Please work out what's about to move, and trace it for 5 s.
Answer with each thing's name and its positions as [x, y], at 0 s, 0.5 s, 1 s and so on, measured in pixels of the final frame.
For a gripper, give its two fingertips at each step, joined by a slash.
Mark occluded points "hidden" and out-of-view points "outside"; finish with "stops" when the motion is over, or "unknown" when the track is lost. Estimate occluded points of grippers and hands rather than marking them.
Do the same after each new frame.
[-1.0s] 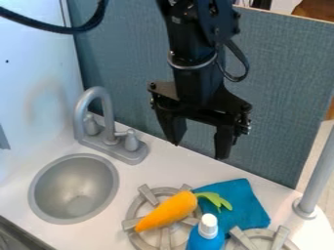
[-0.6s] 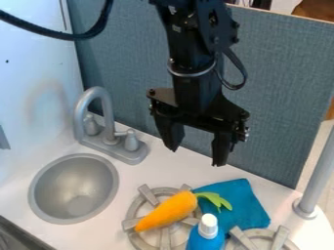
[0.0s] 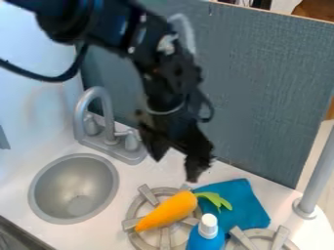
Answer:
orange toy carrot: [176, 209] [176, 209] [176, 209] [175, 210] [175, 210] [174, 184] [173, 159] [198, 174] [240, 215] [267, 241] [272, 248]
black robot gripper: [157, 161]/[191, 182] [140, 153]/[165, 174] [148, 170]/[171, 190] [156, 187]/[178, 205] [164, 204]/[184, 220] [166, 179]/[187, 193] [168, 154]/[189, 166] [193, 169]/[216, 180] [232, 211]/[258, 222] [255, 238]/[283, 247] [261, 248]/[286, 248]

